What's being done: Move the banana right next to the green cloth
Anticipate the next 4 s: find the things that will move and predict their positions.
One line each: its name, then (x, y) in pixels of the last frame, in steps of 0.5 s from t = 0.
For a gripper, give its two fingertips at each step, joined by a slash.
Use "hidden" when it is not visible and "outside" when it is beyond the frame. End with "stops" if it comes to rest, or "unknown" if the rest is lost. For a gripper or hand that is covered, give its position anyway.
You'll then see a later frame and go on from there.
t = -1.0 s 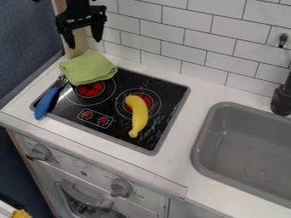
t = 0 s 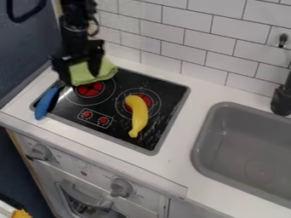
yellow toy banana: (139, 114) (139, 114) (138, 115) (139, 116) (131, 105) (115, 81) (119, 69) (130, 80) (133, 83)
black robot gripper: (69, 86)/(95, 76) (105, 92)/(136, 85) (120, 107)/(147, 100) (128, 120)/(149, 113) (121, 109)/(138, 102) (104, 86)/(121, 79) (110, 73)/(126, 66) (121, 85)/(138, 79) (115, 86)/(145, 81)

